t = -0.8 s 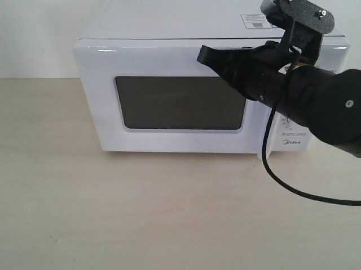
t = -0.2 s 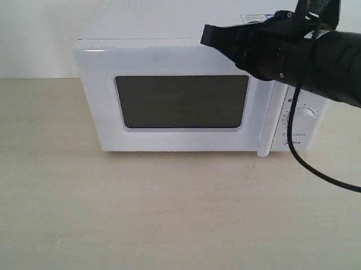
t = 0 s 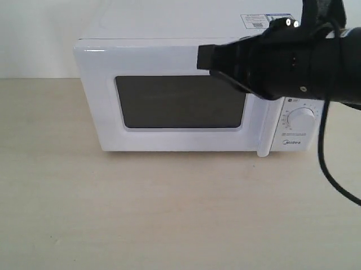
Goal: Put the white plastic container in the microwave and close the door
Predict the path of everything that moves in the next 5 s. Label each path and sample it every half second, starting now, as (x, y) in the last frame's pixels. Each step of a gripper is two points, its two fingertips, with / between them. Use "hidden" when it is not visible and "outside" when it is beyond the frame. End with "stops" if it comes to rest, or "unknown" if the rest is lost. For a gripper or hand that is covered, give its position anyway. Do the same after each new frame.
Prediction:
robot's right gripper: (213, 64)/(213, 64) (246, 84)/(246, 84) (252, 78)/(252, 78) (285, 88)/(285, 88) outside outside outside outside outside stops

